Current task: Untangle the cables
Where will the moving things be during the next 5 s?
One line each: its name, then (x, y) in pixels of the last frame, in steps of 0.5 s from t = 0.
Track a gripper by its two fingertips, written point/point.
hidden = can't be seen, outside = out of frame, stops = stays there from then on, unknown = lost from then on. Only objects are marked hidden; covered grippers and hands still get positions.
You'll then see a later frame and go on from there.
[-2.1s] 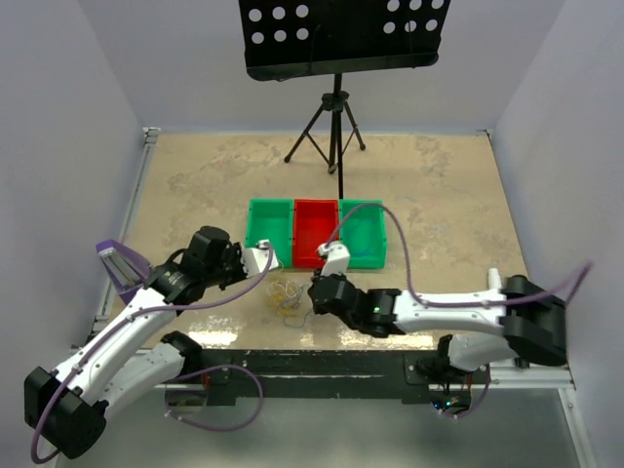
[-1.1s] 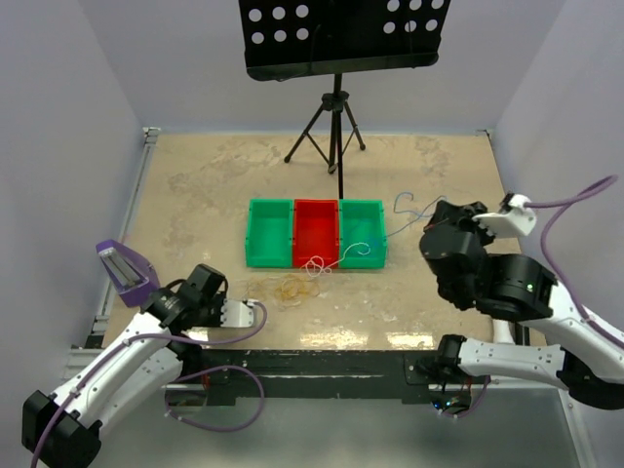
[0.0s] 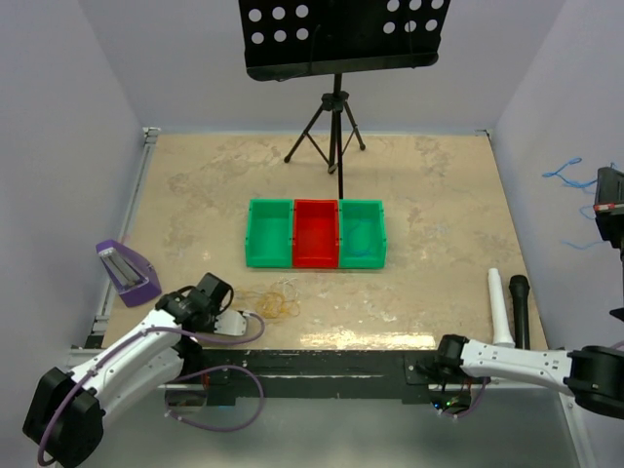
blue cable: (584, 197) (448, 194) (379, 193) (357, 195) (354, 199) (355, 211) (359, 227) (361, 234) stops
white cable: (283, 292) (284, 289) (285, 287) (285, 287) (279, 283) (270, 279) (273, 285) stops
yellow cable: (263, 302) (273, 299) (275, 293) (275, 292) (274, 291) (272, 292) (271, 296) stops
robot's left gripper: (188, 313)/(188, 313) (232, 252)/(232, 252) (242, 263)/(242, 263) (243, 264)/(243, 265) (242, 254)/(242, 254) (241, 263)/(241, 263) (244, 266)/(244, 266) stops
robot's right gripper: (599, 164)/(599, 165) (470, 162)/(470, 162) (401, 164)/(401, 165) (380, 164)/(380, 164) (379, 171)/(379, 171) (370, 182)/(371, 182) (372, 214)/(372, 214) (389, 204)/(389, 204) (374, 218)/(374, 218) (384, 208)/(384, 208) (370, 214)/(370, 214)

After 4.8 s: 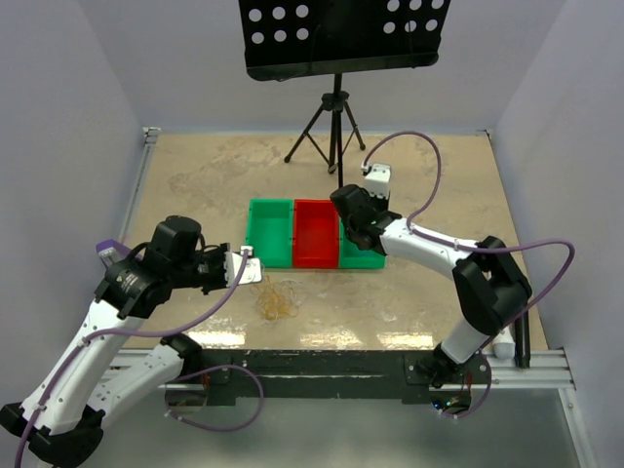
robot's left gripper: (242, 270)/(242, 270) (243, 270)/(243, 271) (243, 274)/(243, 274) (245, 277)/(245, 277) (236, 281)/(236, 282) (235, 280)/(235, 280) (236, 281)/(236, 282) stops
robot's right gripper: (381, 207)/(381, 207) (359, 225)/(359, 225) (354, 220)/(370, 224) (314, 272)/(336, 268) (282, 310)/(299, 302) (277, 310)/(292, 303) (274, 311)/(280, 308) (293, 309)/(293, 309) (289, 314)/(302, 308) (264, 316)/(278, 304) (273, 310)/(273, 310)

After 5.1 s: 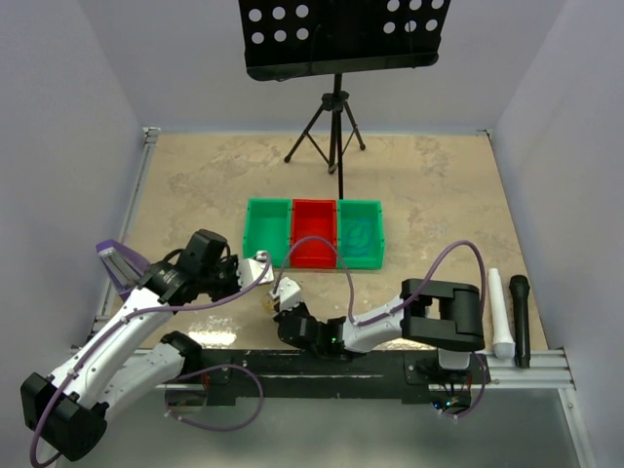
yellow cable: (274, 301) (306, 295) (346, 255) (337, 237) (444, 211) (403, 225) (333, 235) (311, 234) (308, 233) (311, 231) (313, 235)
white cable: (270, 287) (287, 286) (302, 251) (284, 226) (251, 264) (246, 265) (250, 266) (248, 269) (246, 276) (251, 278) (251, 279)
white cable: hidden (308, 293) (338, 267) (330, 256) (280, 275) (261, 279) (261, 279) (259, 281) (254, 284) stops
yellow cable: (270, 299) (293, 292) (315, 250) (303, 232) (227, 264) (232, 273) (242, 279) (245, 279) (246, 282) (249, 285) (249, 285)
yellow cable: (273, 304) (303, 296) (333, 256) (316, 244) (229, 277) (235, 282) (242, 286) (247, 287) (247, 289) stops
robot's left gripper: (238, 285)/(238, 286) (238, 278)/(238, 279) (231, 240)/(231, 240) (192, 212)/(192, 212) (178, 211)/(179, 211) (214, 233)/(215, 234) (226, 254)/(226, 254) stops
robot's right gripper: (280, 311)/(280, 311) (316, 302)/(316, 302) (377, 252)/(378, 252) (423, 232)/(423, 232) (466, 220)/(466, 220) (439, 205)/(439, 205) (356, 182)/(356, 182) (321, 190)/(321, 190) (320, 208)/(320, 208) (314, 228)/(314, 228) (300, 217)/(317, 216)

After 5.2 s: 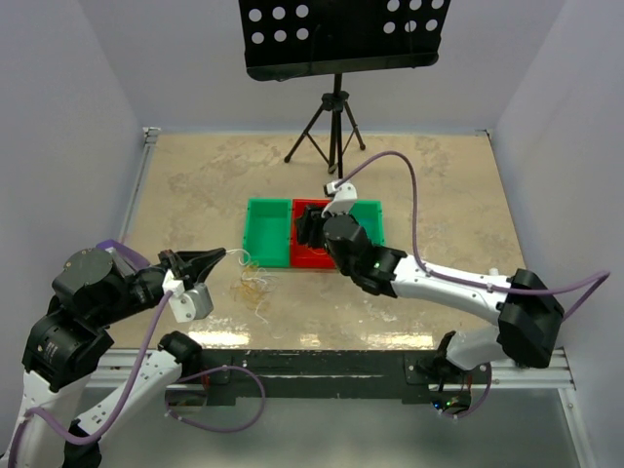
white cable: (252, 279) (250, 279) (243, 276) (238, 265) (226, 244) (181, 196) (87, 148) (155, 168) (269, 211) (276, 208) (273, 219)
white cable: (254, 288) (253, 289) (249, 293) (248, 286) (262, 273) (314, 276) (332, 299) (333, 305) stops
yellow cable: (250, 286) (248, 286) (244, 286) (245, 279) (261, 261) (291, 253) (334, 282) stops
yellow cable: (250, 292) (249, 292) (246, 292) (248, 287) (267, 273) (306, 280) (318, 321) (318, 335) stops
robot's left gripper: (226, 250)/(226, 250) (227, 250)/(227, 250) (227, 250)/(227, 251) (228, 249)/(228, 249) (199, 216)/(199, 217) (128, 167)/(128, 167) (14, 140)/(15, 140) (149, 150)/(149, 150) (249, 182)/(250, 182) (252, 175)/(252, 175) (250, 198)/(250, 198)
robot's right gripper: (295, 221)/(313, 219) (273, 293)/(289, 283) (246, 298)/(262, 282) (234, 288)/(238, 285) (270, 289)/(270, 289) (326, 279)/(326, 279) (354, 296)/(354, 296) stops

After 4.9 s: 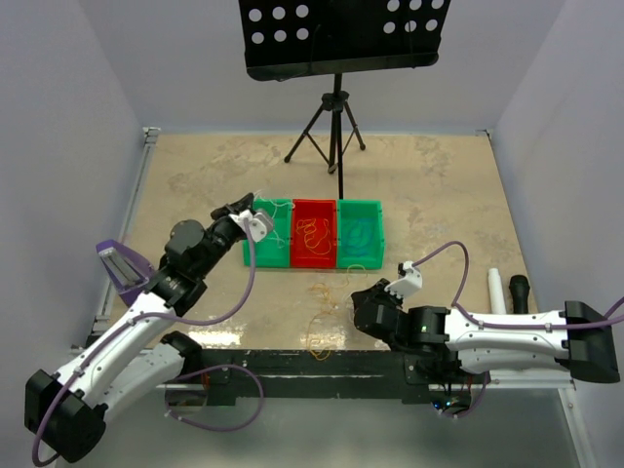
white cable: (274, 218) (268, 224) (268, 230) (269, 233) stops
white cable: (333, 305) (333, 305) (333, 305) (333, 305) (327, 304) (316, 303) (312, 303) (310, 303) (308, 303) (307, 303) (314, 293)
yellow cable: (333, 284) (333, 284) (333, 284) (331, 283) (323, 283) (311, 283) (304, 283) (298, 285) (291, 290) (290, 289) (291, 278)
robot's left gripper: (251, 194)/(252, 194) (250, 211)/(250, 211) (264, 231)/(264, 231) (266, 208)/(279, 237) (275, 205)/(289, 241) (307, 257)/(304, 291) (308, 270)/(308, 271) (298, 266)/(299, 266) (287, 271)/(287, 272) (285, 272)/(285, 272) (279, 272)/(280, 272)
robot's right gripper: (355, 294)/(355, 294) (355, 294)/(355, 294) (355, 294)/(355, 294) (353, 295)/(353, 295) (336, 286)/(336, 286) (319, 291)/(319, 291) (312, 288)/(312, 288) (316, 290)/(329, 289) (317, 311)/(335, 310) (317, 298)/(330, 299) (319, 297)/(319, 297)

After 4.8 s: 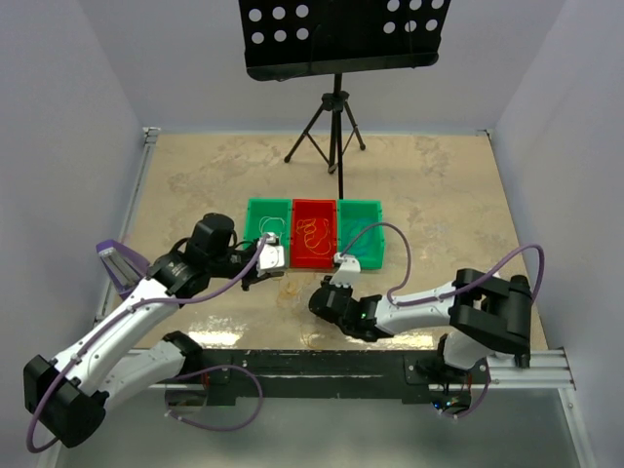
white cable: (307, 302) (329, 275) (385, 250) (432, 226) (474, 221) (462, 224) (491, 195) (384, 202) (301, 190) (263, 202) (258, 225)
yellow cable: (290, 289) (295, 258) (301, 248) (313, 249) (325, 253) (319, 254) (281, 293) (259, 255) (247, 257) (232, 274) (232, 278)
yellow cable: (311, 332) (308, 329) (270, 299) (261, 295) (261, 295) (261, 295) (258, 295) (254, 294) (254, 294) (255, 292) (263, 292)
robot's left gripper: (283, 272)/(283, 273) (259, 242)/(259, 242) (228, 243)/(228, 243) (215, 265)/(215, 266) (215, 267)/(215, 267) (212, 272)/(212, 272) (197, 302)/(197, 302) (216, 243)/(216, 244) (215, 248)/(215, 249) (215, 262)/(215, 263) (212, 262)/(213, 262)
robot's right gripper: (317, 298)/(319, 298) (346, 269)/(347, 269) (413, 246)/(413, 246) (468, 212)/(468, 212) (525, 197)/(526, 197) (538, 194)/(538, 195) (538, 188)/(538, 188) (436, 177)/(437, 177) (326, 159)/(326, 159) (286, 165)/(286, 165) (274, 190)/(274, 190)

